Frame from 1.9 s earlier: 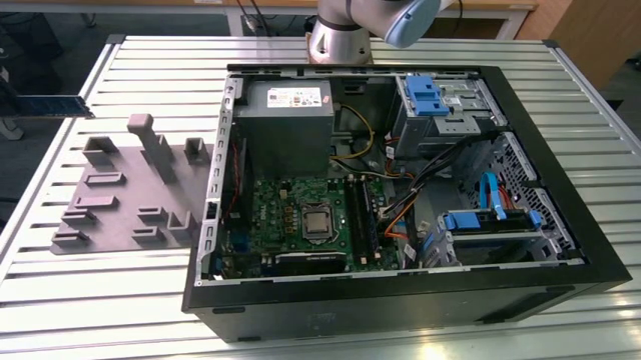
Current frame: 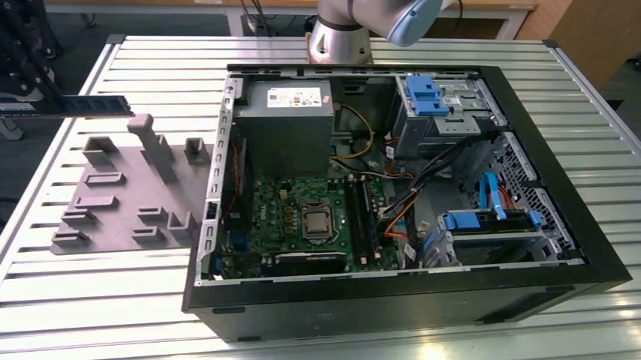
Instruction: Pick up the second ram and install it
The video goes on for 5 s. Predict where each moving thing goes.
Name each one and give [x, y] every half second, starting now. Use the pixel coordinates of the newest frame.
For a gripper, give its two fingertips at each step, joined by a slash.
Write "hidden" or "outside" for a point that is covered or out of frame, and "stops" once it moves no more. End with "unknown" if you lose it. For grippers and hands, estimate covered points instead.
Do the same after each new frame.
blue RAM stick: [58, 106] [64, 106] [69, 106] [79, 106] [87, 106] [95, 106] [102, 106] [110, 106] [118, 106] [126, 106] [134, 105]
gripper: [55, 111]/[54, 113] [61, 111]/[60, 113] [67, 110]/[66, 113] [75, 110]/[74, 113] [84, 110]/[83, 113] [92, 110]/[91, 113] [101, 110]/[100, 112] [108, 110]/[107, 112] [114, 110]/[113, 112] [121, 110]/[120, 112] [128, 109]/[127, 112]

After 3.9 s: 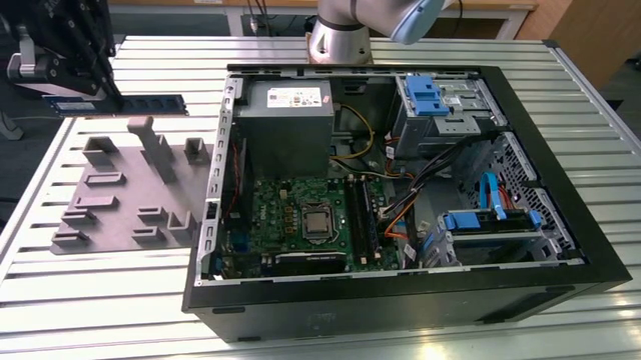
blue RAM stick: [116, 106] [124, 106] [132, 105] [140, 105] [149, 105] [159, 105] [169, 104] [177, 104] [184, 104] [190, 104] [207, 104]
gripper: [113, 110]/[112, 112] [119, 110]/[118, 112] [127, 109]/[126, 112] [135, 109]/[134, 112] [145, 109]/[144, 112] [154, 109]/[153, 112] [164, 109]/[163, 111] [171, 109]/[171, 111] [177, 109]/[176, 111] [185, 109]/[184, 111] [198, 109]/[197, 111]

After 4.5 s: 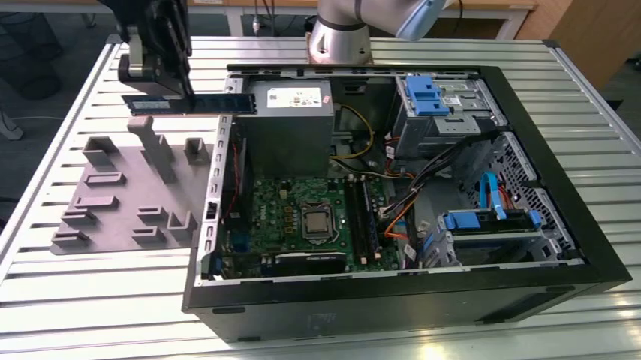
blue RAM stick: [190, 104] [207, 104] [224, 104] [240, 104] [257, 104] [268, 104] [278, 104] [287, 104] [297, 104] [309, 104] [322, 104]
gripper: [185, 109]/[184, 111] [198, 109]/[197, 111] [214, 108]/[214, 111] [234, 108]/[233, 111] [251, 108]/[251, 110] [262, 108]/[262, 110] [271, 108]/[271, 110] [281, 108]/[280, 110] [291, 108]/[291, 110] [302, 107]/[302, 110] [314, 107]/[314, 110]

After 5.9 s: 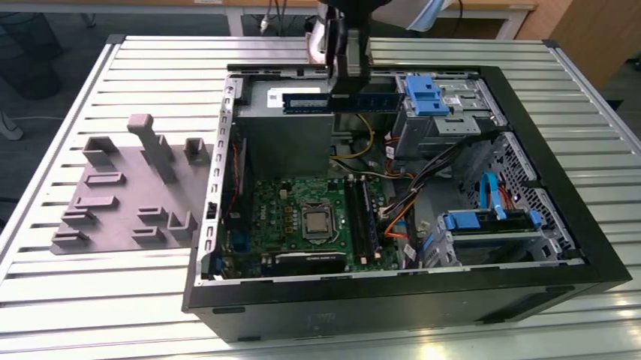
blue RAM stick: [344, 103] [355, 103] [365, 103] [371, 103] [377, 103] stops
gripper: [334, 107]/[334, 109] [346, 107]/[346, 109] [358, 107]/[358, 109] [366, 107]/[366, 109] stops

